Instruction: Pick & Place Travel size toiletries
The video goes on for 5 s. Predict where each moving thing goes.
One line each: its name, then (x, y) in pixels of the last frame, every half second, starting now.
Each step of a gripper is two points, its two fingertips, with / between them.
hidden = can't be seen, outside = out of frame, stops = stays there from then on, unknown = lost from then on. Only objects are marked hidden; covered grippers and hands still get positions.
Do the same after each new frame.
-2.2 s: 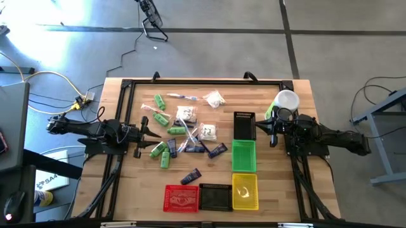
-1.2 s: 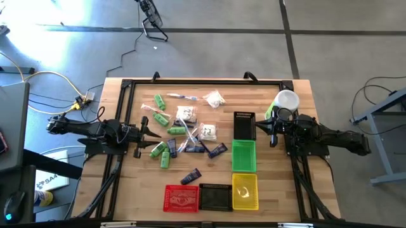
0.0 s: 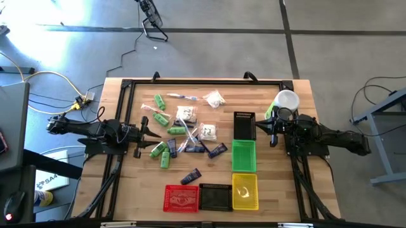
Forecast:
robot's left gripper: (162, 140)/(161, 144) (162, 138)/(161, 143) (162, 139)/(161, 144) (162, 138)/(161, 143) (162, 138)/(161, 142) (162, 138)/(161, 142) (161, 130)/(161, 134) (162, 127)/(162, 131) (166, 128)/(167, 132) (173, 129)/(174, 134) (173, 128)/(174, 133)
robot's right gripper: (255, 123)/(255, 123) (255, 123)/(255, 123) (255, 124)/(255, 124) (252, 126)/(252, 126) (247, 128)/(247, 128) (240, 130)/(240, 130) (239, 130)/(239, 130) (239, 127)/(239, 127) stops

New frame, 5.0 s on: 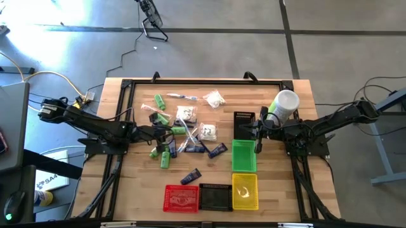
robot's left gripper: (173, 128)/(174, 133) (173, 128)/(175, 139) (171, 129)/(173, 140) (172, 125)/(174, 135) (179, 127)/(180, 137) (181, 127)/(182, 137) (180, 129)/(181, 139) stops

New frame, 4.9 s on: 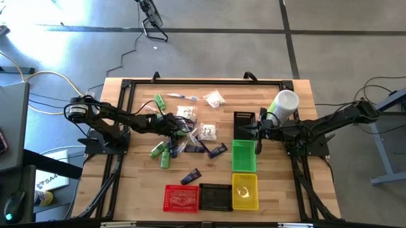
small green bottle: (179, 132) (179, 132) (179, 132) (179, 132) (180, 132) (180, 132) (180, 132) (179, 137) (179, 143) (178, 149) (177, 168)
robot's left gripper: (181, 131)/(182, 138) (181, 130)/(182, 137) (182, 129)/(183, 136) (179, 129)/(180, 136) (177, 131)/(178, 138) (177, 131)/(178, 138) (177, 132)/(178, 138) (177, 132)/(178, 138) (174, 133)/(175, 139) (177, 148)/(177, 155) (175, 169)/(174, 177)

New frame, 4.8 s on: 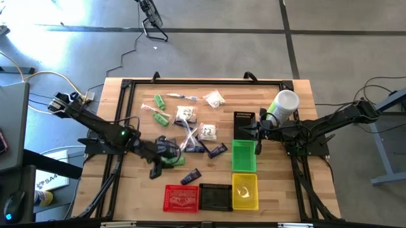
small green bottle: (175, 161) (179, 179) (183, 196) stops
robot's left gripper: (174, 161)/(174, 168) (177, 181)/(176, 189) (180, 194)/(180, 202) (181, 198)/(180, 206) (181, 197)/(180, 205) (181, 195)/(180, 206) (180, 199)/(180, 205) (185, 193)/(184, 197) (187, 169)/(185, 174) (195, 145)/(194, 150) (195, 140)/(195, 144)

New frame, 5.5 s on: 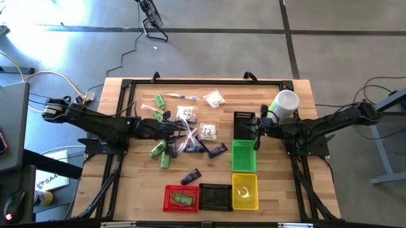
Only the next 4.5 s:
robot's left gripper: (186, 130)/(186, 135) (172, 116)/(173, 121) (163, 114)/(164, 119) (161, 117)/(162, 122) (162, 118)/(163, 122) (162, 118)/(163, 122) (162, 118)/(163, 122) (162, 118)/(163, 122) (166, 119)/(167, 123) (170, 117)/(171, 125)

